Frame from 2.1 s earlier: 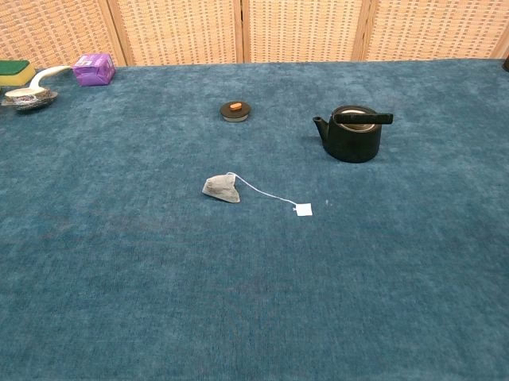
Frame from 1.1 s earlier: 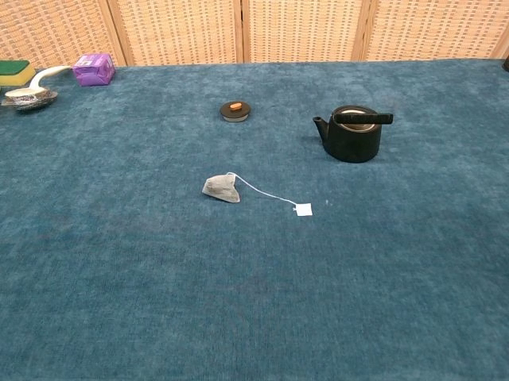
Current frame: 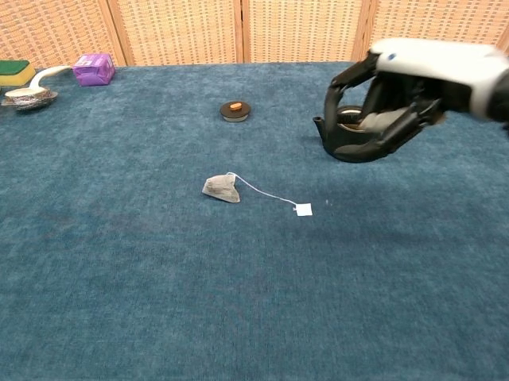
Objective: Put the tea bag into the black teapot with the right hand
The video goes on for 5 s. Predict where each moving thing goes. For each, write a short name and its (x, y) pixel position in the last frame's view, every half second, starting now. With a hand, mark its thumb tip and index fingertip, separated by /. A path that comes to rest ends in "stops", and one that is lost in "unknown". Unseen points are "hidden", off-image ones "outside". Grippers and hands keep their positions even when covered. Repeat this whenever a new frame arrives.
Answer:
tea bag with string and tag: (222, 188) (222, 188) (222, 188) (222, 188) (222, 188) (222, 188) (222, 188) (222, 188) (222, 188) (222, 188) (238, 181)
right robot hand: (336, 152)/(328, 137) (298, 173)/(293, 171) (301, 197)/(294, 189) (298, 204)/(295, 195) (297, 209)/(295, 201) (301, 209)/(301, 204) (303, 208)/(303, 203) (302, 210)/(303, 205) (300, 211)/(302, 206) (301, 199)/(304, 195) (310, 141)/(315, 137)

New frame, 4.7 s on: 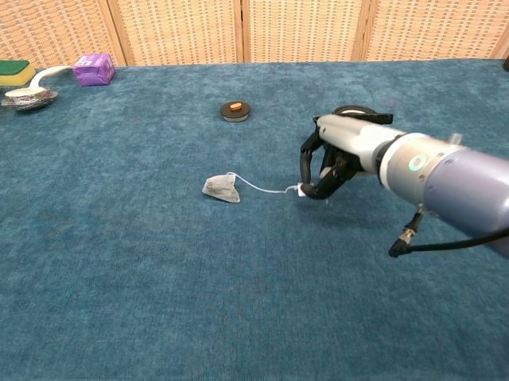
tea bag with string and tag: (222, 188) (249, 177) (321, 154) (321, 112) (324, 104) (349, 104) (364, 106) (352, 113) (354, 118) stops
right robot hand: (302, 187)/(306, 183) (316, 110)/(321, 106) (330, 49)/(335, 44) (336, 7)/(341, 6) (363, 0)/(368, 0) (375, 3)/(380, 0) (376, 8)/(381, 3) (355, 35)/(360, 30) (361, 59)/(365, 53) (401, 77)/(398, 72) (428, 76)/(414, 64)

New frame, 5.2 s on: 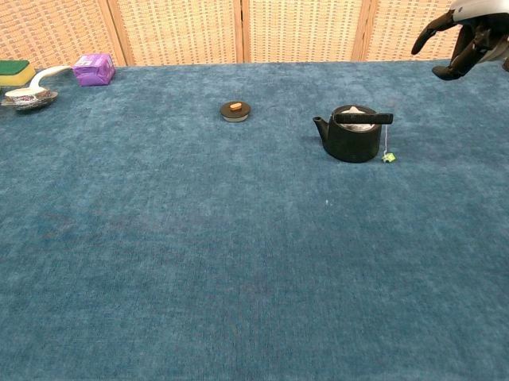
right robot hand: (433, 70)/(414, 53) (394, 59)/(361, 71) (371, 80)/(343, 99) (380, 98)/(357, 116) (379, 96)/(359, 117) (374, 102)/(354, 121) (381, 102)/(363, 123) (381, 95)/(361, 118) (375, 70)/(352, 78) (414, 53)/(393, 28) (467, 69)/(446, 20)

